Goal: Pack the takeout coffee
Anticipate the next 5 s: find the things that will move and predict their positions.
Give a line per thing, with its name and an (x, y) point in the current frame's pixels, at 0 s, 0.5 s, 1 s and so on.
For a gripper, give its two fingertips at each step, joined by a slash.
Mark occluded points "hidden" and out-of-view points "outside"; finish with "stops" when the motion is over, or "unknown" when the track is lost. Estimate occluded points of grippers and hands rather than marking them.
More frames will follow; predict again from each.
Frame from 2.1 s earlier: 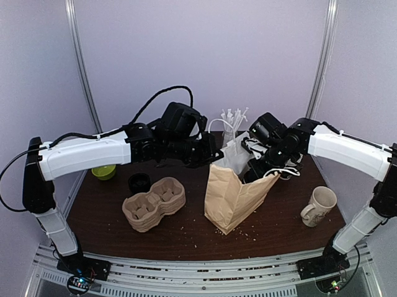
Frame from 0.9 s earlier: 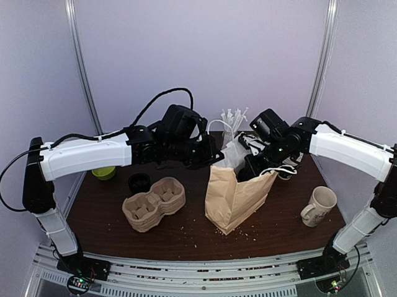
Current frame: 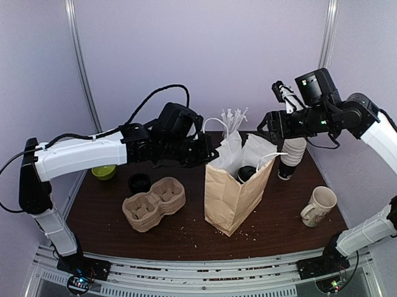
brown paper bag with white handles: (237, 184) (222, 181) stops
black lidded coffee cup: (244, 179) (228, 176) stops
white paper-wrapped straw: (236, 129) (236, 129) (236, 129) (236, 129) (236, 129) (236, 129) (236, 129) (236, 129) (236, 128) (237, 123) (244, 108)
robot's left gripper: (217, 155)/(217, 155) (196, 154)/(198, 153) (183, 154)/(204, 146) (146, 119)/(171, 116) (132, 117)/(159, 125) (147, 126)/(172, 135) (151, 132)/(176, 141) (154, 134)/(178, 143) (154, 134)/(178, 142) (154, 133)/(177, 141) (150, 130)/(174, 136)
robot's right gripper: (259, 129)/(278, 128) (268, 128)/(289, 128) (268, 124)/(289, 125) (262, 102)/(281, 109) (254, 103)/(269, 111) (247, 107)/(259, 116) (244, 106)/(253, 113) (246, 108)/(250, 111) (247, 108)/(247, 108) (251, 99)/(251, 99) (257, 86)/(257, 86)

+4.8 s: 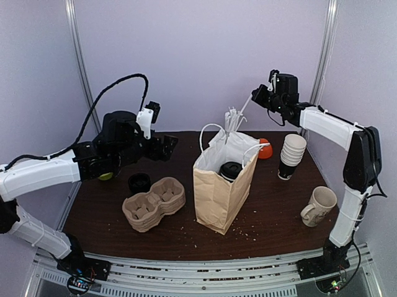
brown paper bag with white handles: (224, 181) (224, 181) (224, 181) (224, 181) (224, 181) (224, 181) (224, 181) (227, 182) (228, 190) (227, 200) (228, 207)
black lidded coffee cup: (230, 177) (230, 177) (230, 177) (230, 177) (230, 177) (230, 177) (230, 177) (231, 177) (229, 185) (226, 196) (231, 204)
white paper-wrapped straw: (241, 114) (252, 95) (261, 96) (269, 104) (266, 105) (262, 106) (259, 110) (257, 118) (259, 134) (261, 153) (257, 159)
robot's left gripper: (153, 132)/(177, 139) (147, 126)/(171, 130) (148, 117)/(172, 120) (168, 106)/(188, 115) (185, 122)/(203, 133) (192, 136)/(207, 146) (203, 144)/(208, 149) (213, 148)/(213, 148) (225, 158)/(225, 158) (222, 176)/(222, 176) (218, 179)/(218, 179)
robot's right gripper: (254, 93)/(254, 93) (264, 70)/(264, 70) (271, 61)/(271, 61) (284, 77)/(284, 77) (287, 74)/(287, 74) (284, 75)/(284, 75) (277, 81)/(277, 81) (275, 87)/(275, 87) (276, 108)/(276, 108) (277, 127)/(277, 127) (275, 128)/(275, 128)

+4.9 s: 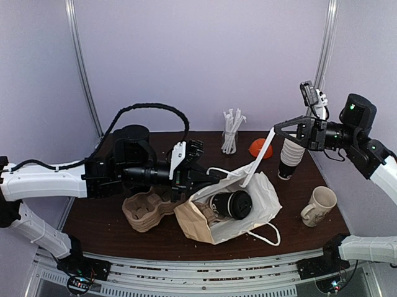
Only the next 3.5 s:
brown paper bag with white handles: (228, 207) (226, 204) (225, 201) (217, 195) (207, 194) (202, 194) (203, 195) (199, 194)
black lidded coffee cup: (231, 205) (230, 202) (229, 201) (225, 196) (217, 192) (211, 189) (210, 189) (207, 188)
white paper-wrapped straw: (259, 157) (246, 171) (243, 174) (224, 180) (216, 190) stops
robot's left gripper: (218, 179)/(218, 180) (217, 176)/(217, 176) (215, 172)/(215, 172) (205, 164)/(205, 164) (196, 160)/(196, 161) (193, 162)/(194, 162) (184, 161)/(195, 170) (156, 148)/(177, 157)
robot's right gripper: (275, 129)/(275, 129) (268, 136)/(268, 136) (262, 141)/(262, 141) (239, 148)/(239, 148) (212, 172)/(212, 171) (209, 161)/(215, 156) (240, 126)/(252, 125) (258, 124)/(274, 131)

